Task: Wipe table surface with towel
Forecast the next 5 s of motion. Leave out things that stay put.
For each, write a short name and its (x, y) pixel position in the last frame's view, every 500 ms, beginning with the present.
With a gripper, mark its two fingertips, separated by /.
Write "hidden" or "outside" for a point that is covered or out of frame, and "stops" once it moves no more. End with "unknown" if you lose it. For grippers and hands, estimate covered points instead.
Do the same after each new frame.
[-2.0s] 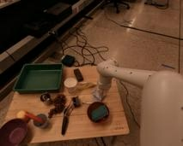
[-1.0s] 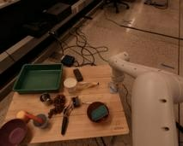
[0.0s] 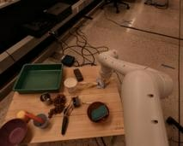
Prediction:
light blue towel: (101, 83) (102, 89) (104, 94) (109, 97) (114, 93) (116, 85) (107, 81) (100, 85) (98, 91) (103, 93) (112, 93)
robot's right gripper: (103, 82)/(102, 82) (99, 88)/(98, 88) (105, 94)/(104, 94) (112, 94)/(110, 94) (118, 91)/(117, 91) (119, 84)/(118, 84) (109, 80)/(108, 80) (101, 84)/(100, 84) (101, 89)/(100, 89) (108, 94)/(106, 94) (117, 92)/(116, 92)

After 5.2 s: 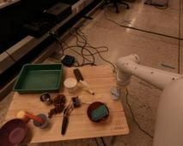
light blue towel: (115, 93) (112, 88) (107, 85) (102, 82) (101, 86) (100, 91) (107, 93) (112, 92) (111, 87) (108, 83) (100, 84)
robot's right gripper: (118, 90)/(117, 90) (117, 86)/(116, 85) (111, 82)/(110, 82) (104, 82)/(103, 82) (97, 87)/(96, 87) (100, 88)/(99, 88) (111, 91)/(110, 92) (116, 91)/(115, 91) (118, 86)/(117, 86) (110, 83)/(109, 82) (100, 84)/(99, 84)

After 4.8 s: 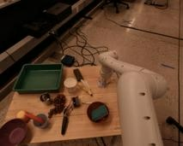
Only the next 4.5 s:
light blue towel: (102, 82) (97, 86) (97, 93) (105, 100) (110, 97) (113, 91) (112, 87) (107, 87) (102, 89) (98, 94)
robot's right gripper: (103, 83)/(102, 83) (97, 86)/(96, 86) (99, 92)/(98, 92) (107, 100)/(106, 100) (119, 98)/(118, 98) (121, 91)/(120, 91) (112, 87)/(111, 87) (109, 87)/(108, 87) (97, 90)/(96, 91) (97, 93)/(96, 93)

